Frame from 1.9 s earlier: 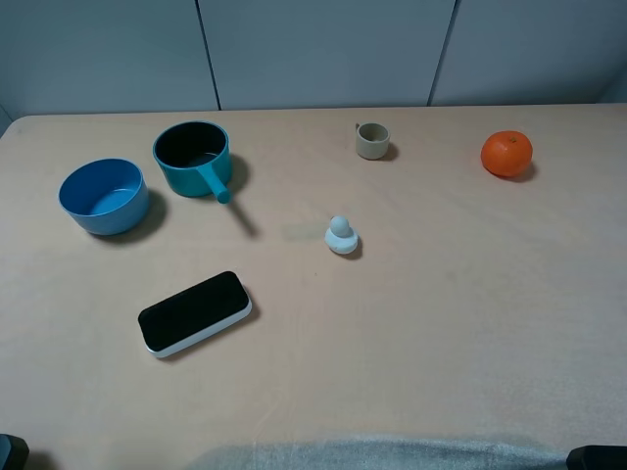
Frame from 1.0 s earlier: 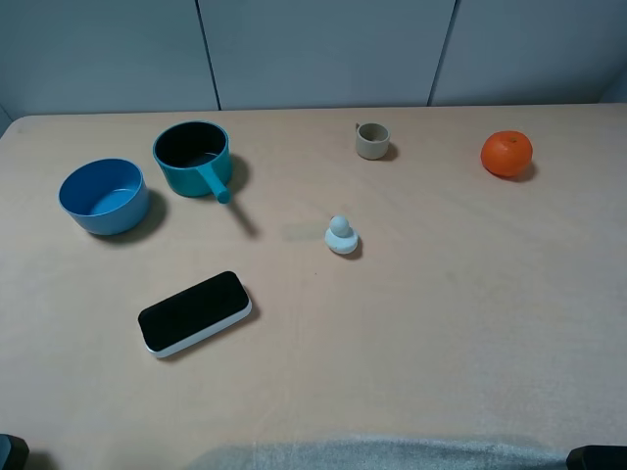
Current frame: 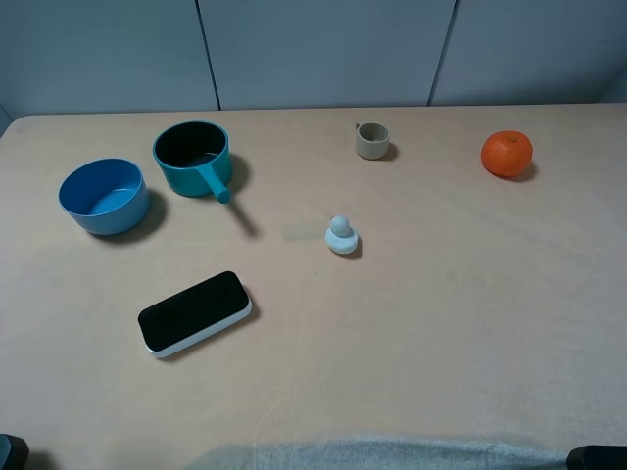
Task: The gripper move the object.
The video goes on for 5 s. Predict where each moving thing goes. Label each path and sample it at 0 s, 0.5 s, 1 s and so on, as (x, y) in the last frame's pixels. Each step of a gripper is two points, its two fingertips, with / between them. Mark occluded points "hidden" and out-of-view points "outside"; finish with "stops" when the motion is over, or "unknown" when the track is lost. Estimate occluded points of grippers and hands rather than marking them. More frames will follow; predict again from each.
black robot gripper: outside outside (572, 29)/(625, 37) (544, 74)/(621, 81) (518, 95)/(591, 102) (499, 120)/(565, 126) (487, 139)/(547, 145) (482, 147)/(540, 153) (477, 157)/(534, 164) stops

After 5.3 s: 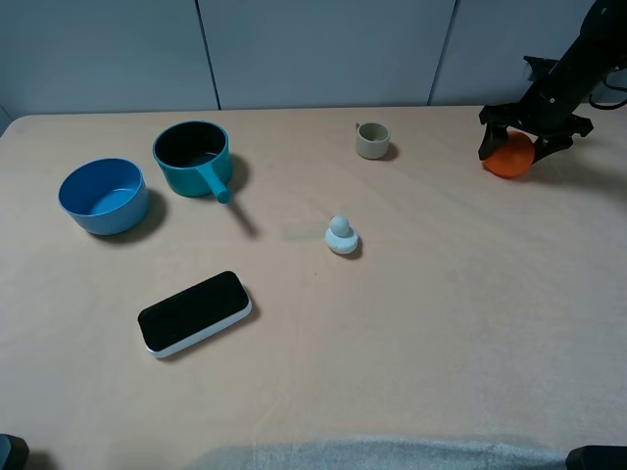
orange tangerine: (508, 154) (516, 136) (528, 112) (535, 92) (529, 76) (517, 64) (498, 78) (470, 111) (429, 150) (406, 188) (404, 212)
black robot gripper: (482, 159)/(532, 163) (489, 141)/(540, 146) (498, 118)/(553, 123) (502, 99)/(563, 102) (493, 86)/(559, 86) (479, 77)/(550, 72) (459, 94)/(531, 84) (432, 128)/(503, 115) (393, 168)/(459, 154) (373, 204)/(436, 190) (371, 227)/(431, 214)

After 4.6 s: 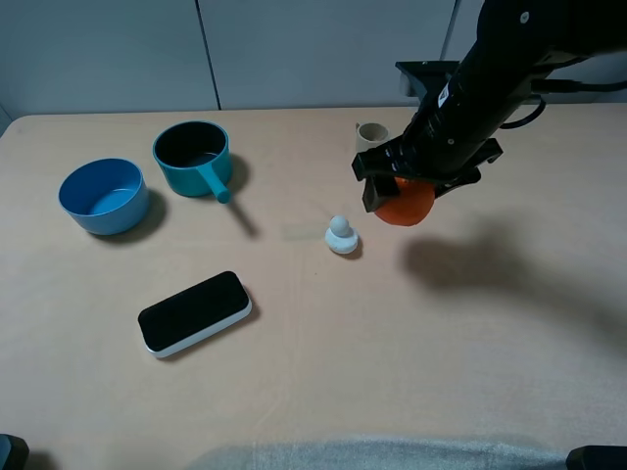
orange tangerine: (403, 195) (405, 216) (405, 228) (403, 237) (402, 242) (399, 245) stops
black robot gripper: (369, 211)/(432, 197) (371, 231)/(431, 218) (372, 242)/(431, 229) (371, 250)/(429, 238) (370, 256)/(427, 243) (365, 257)/(431, 244) (362, 253)/(430, 241) (377, 237)/(451, 224) (395, 219)/(475, 206) (450, 224)/(544, 203) (540, 241)/(612, 212)

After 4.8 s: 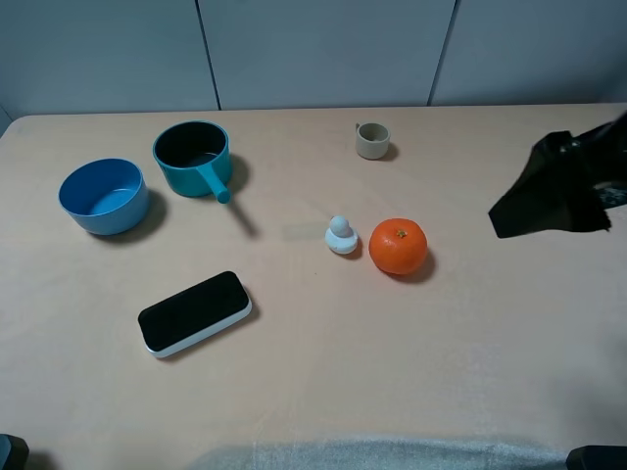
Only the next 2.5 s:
black robot gripper: (498, 235)/(602, 208) (604, 249)/(625, 220) outside outside outside outside

